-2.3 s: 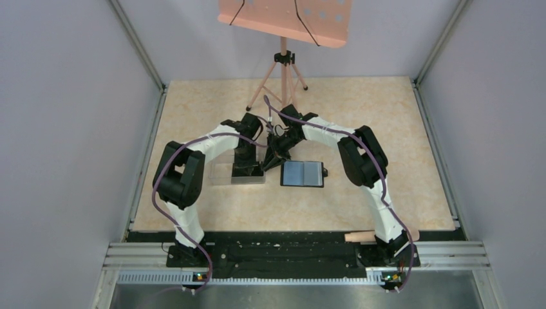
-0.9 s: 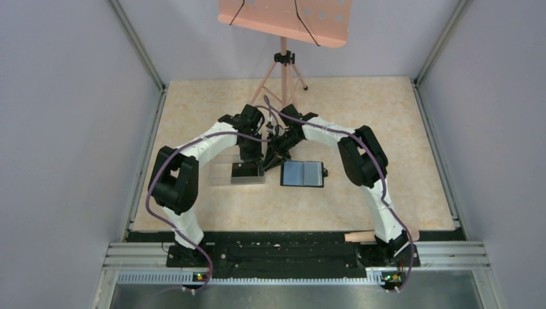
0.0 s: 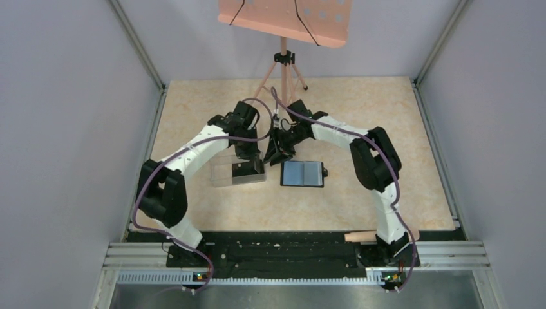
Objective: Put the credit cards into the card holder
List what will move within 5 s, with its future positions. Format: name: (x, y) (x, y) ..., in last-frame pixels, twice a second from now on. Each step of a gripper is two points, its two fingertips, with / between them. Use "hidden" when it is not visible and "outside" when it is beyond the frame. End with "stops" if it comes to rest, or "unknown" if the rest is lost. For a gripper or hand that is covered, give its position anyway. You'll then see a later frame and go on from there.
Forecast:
black credit card: (257, 164) (253, 152) (270, 145) (285, 141) (287, 137) (289, 138) (295, 141) (302, 157) (307, 166) stops
robot's left gripper: (256, 159)/(256, 159) (252, 147)/(252, 147) (279, 146)/(279, 146) (282, 140)/(282, 140) (284, 137)/(284, 137) (285, 138)/(286, 138) (281, 143)/(285, 141) (280, 167)/(287, 165) (279, 172)/(282, 171) stops
robot's right gripper: (264, 162)/(270, 164) (271, 151)/(280, 156) (285, 140)/(289, 145) (288, 138)/(288, 140) (290, 134)/(290, 136) (288, 137)/(288, 137) (296, 139)/(296, 139) (306, 163)/(306, 163) stops

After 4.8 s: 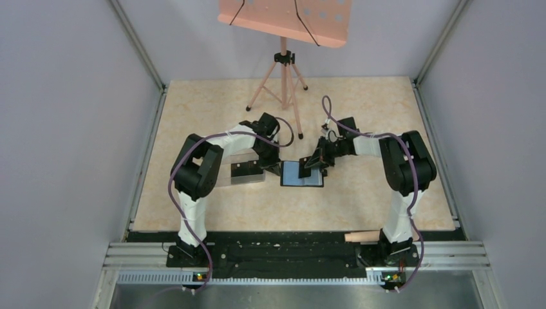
robot's right gripper: (305, 167)/(306, 167) (305, 167)/(305, 167) (306, 171)/(306, 171) (304, 173)/(305, 173) (301, 176)/(304, 178) (298, 173)/(309, 176) (299, 174)/(314, 175) (301, 174)/(315, 175) (296, 175)/(308, 175) (297, 176)/(298, 176) (294, 176)/(303, 176)

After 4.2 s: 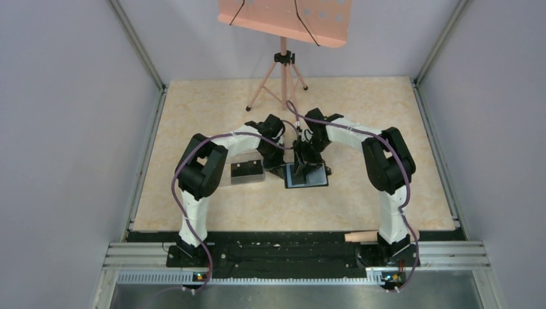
robot's left gripper: (284, 178)/(284, 178) (284, 178)/(284, 178) (278, 166)/(286, 166) (273, 148)/(281, 146) (252, 154)/(258, 151) (246, 169)/(252, 166) (248, 173)/(253, 171) stops
robot's right gripper: (295, 175)/(303, 175) (296, 176)/(298, 176) (294, 175)/(306, 176) (296, 171)/(310, 171) (288, 156)/(301, 155) (271, 160)/(280, 161) (265, 168)/(271, 169) stops

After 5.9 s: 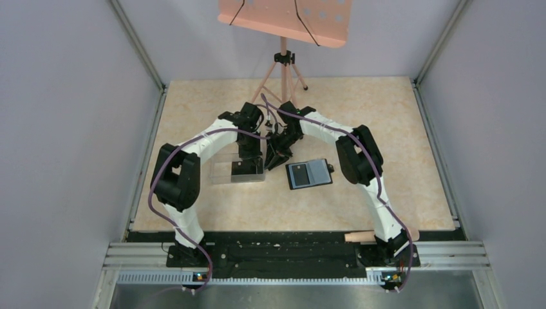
black card holder with blue sleeves: (309, 174) (309, 174) (309, 174) (308, 175) (306, 178) (305, 181) stops
black credit card: (258, 166) (257, 164) (258, 157) (271, 150) (285, 155) (300, 160) (302, 166) (302, 172) (303, 176) (304, 179) (303, 181)
robot's left gripper: (256, 164)/(258, 164) (258, 164)/(258, 164) (250, 151)/(250, 151) (276, 145)/(276, 145) (298, 153)/(298, 153) (298, 159)/(298, 159) (298, 168)/(298, 168) (299, 173)/(299, 173) (300, 174)/(300, 174) (301, 177)/(301, 177) (301, 181)/(301, 181)
robot's right gripper: (265, 169)/(268, 170) (265, 169)/(268, 170) (276, 162)/(281, 163) (308, 147)/(314, 148) (314, 160)/(320, 162) (316, 168)/(323, 170) (321, 176)/(329, 178) (324, 181)/(334, 184) (329, 190)/(331, 190) stops

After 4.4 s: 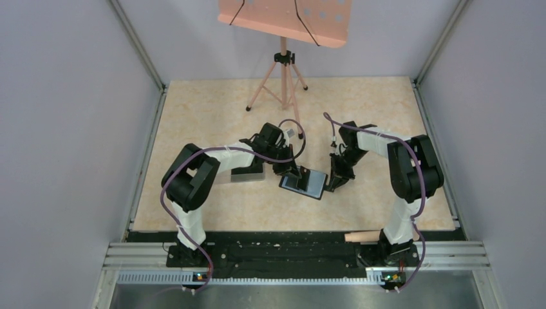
robot's left gripper: (301, 177)/(301, 177) (301, 180)/(301, 180) (298, 184)/(301, 183) (299, 185)/(307, 184) (307, 185)/(316, 184) (300, 184)/(311, 184) (286, 178)/(298, 179) (284, 181)/(293, 180) (286, 180)/(294, 179) (291, 177)/(293, 177) (296, 172)/(298, 172)
robot's right gripper: (330, 190)/(330, 190) (330, 189)/(330, 189) (329, 189)/(330, 189) (329, 189)/(329, 189) (329, 189)/(329, 189) (328, 183)/(329, 183) stops

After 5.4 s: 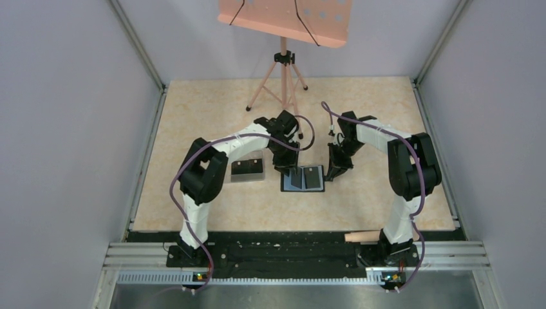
robot's left gripper: (290, 176)/(297, 176) (295, 176)/(299, 176) (315, 176)/(321, 176) (311, 169)/(318, 169) (260, 150)/(267, 147) (245, 168)/(252, 165) (250, 171)/(254, 169) (252, 170)/(252, 170) (253, 168)/(253, 168) (254, 167)/(256, 167) (261, 164)/(263, 163)
robot's right gripper: (328, 179)/(329, 179) (328, 179)/(328, 179) (327, 179)/(327, 179) (323, 171)/(333, 173) (297, 157)/(310, 157) (269, 162)/(279, 163) (263, 164)/(268, 165) stops

